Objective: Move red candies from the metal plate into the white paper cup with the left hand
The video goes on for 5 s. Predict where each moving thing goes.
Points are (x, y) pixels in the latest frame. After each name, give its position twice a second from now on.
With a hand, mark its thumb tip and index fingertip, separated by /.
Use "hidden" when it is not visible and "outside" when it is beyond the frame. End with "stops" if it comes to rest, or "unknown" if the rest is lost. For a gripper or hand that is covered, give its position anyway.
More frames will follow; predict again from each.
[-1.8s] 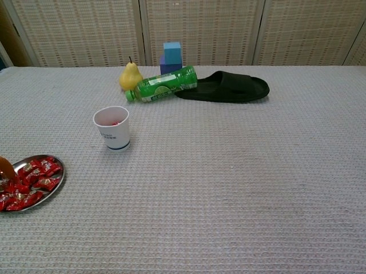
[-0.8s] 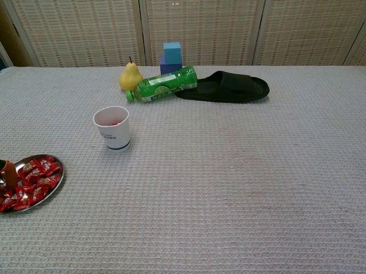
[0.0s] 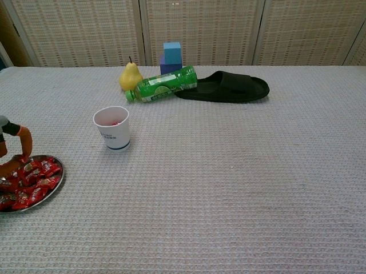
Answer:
red wrapped candy: (20, 159) (78, 116) (107, 110) (114, 117) stops
red wrapped candy: (33, 176) (33, 176) (33, 176) (33, 176) (33, 176) (33, 176) (34, 177) (36, 178) (36, 177) (36, 176) (37, 168)
red wrapped candy: (48, 182) (48, 182) (48, 182) (48, 182) (48, 182) (48, 182) (48, 182) (48, 183) (46, 185) (45, 186) (43, 188)
left robot hand: (20, 162)/(26, 156) (78, 119)/(83, 113) (106, 113)/(112, 106) (108, 115)/(124, 92) (55, 152)/(76, 129) (25, 173)/(46, 150) (27, 181)/(46, 160) (27, 184)/(44, 166) (30, 183)/(42, 169) (30, 181)/(41, 169) (31, 173)/(41, 162)

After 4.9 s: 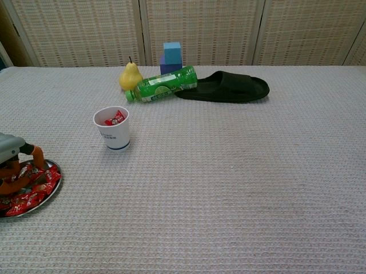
red wrapped candy: (35, 174) (42, 146) (98, 109) (108, 106) (109, 115) stops
red wrapped candy: (25, 172) (26, 174) (26, 174) (26, 174) (26, 174) (26, 174) (26, 174) (24, 175) (25, 178) (23, 176) (40, 136)
left robot hand: (30, 179)/(40, 168) (37, 150)/(47, 139) (94, 114)/(101, 103) (104, 110)/(112, 100) (110, 115)/(124, 100) (43, 156)/(61, 137) (15, 177)/(36, 156) (16, 181)/(31, 166) (19, 183)/(32, 172) (19, 181)/(29, 171) (37, 139)/(45, 130)

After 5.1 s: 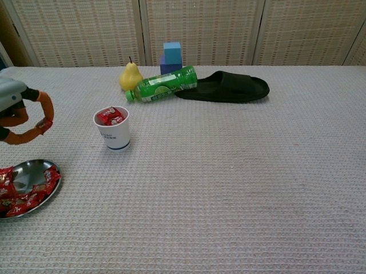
red wrapped candy: (44, 126) (105, 109) (116, 114) (116, 119) stops
red wrapped candy: (34, 200) (34, 200) (34, 200) (34, 200) (34, 200) (34, 200) (34, 200) (32, 200) (29, 199) (24, 200) (20, 202)
red wrapped candy: (43, 189) (43, 189) (43, 189) (43, 189) (43, 189) (43, 189) (43, 189) (41, 189) (37, 188) (34, 191) (29, 193)
left robot hand: (42, 129)/(49, 120) (102, 113)/(109, 104) (112, 118)/(121, 107) (106, 124)/(124, 105) (81, 141)/(103, 117) (27, 179)/(54, 153) (20, 203)/(48, 176) (25, 210)/(51, 185) (21, 209)/(44, 188) (18, 209)/(36, 191) (18, 210)/(29, 197)

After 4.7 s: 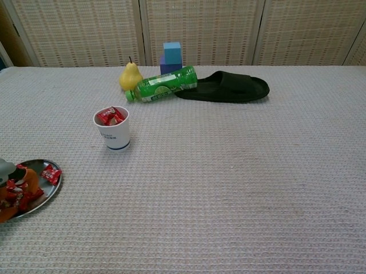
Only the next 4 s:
red wrapped candy: (22, 201) (19, 203) (20, 198) (23, 181) (57, 124) (93, 103) (109, 111) (113, 114) (113, 115)
left robot hand: (17, 209)/(33, 193) (18, 210)/(26, 200) (18, 204)/(27, 196) (20, 185)/(29, 178) (56, 129)/(64, 122) (92, 108)/(98, 103) (108, 115)/(113, 109) (111, 117)/(126, 100) (68, 119)/(91, 90)

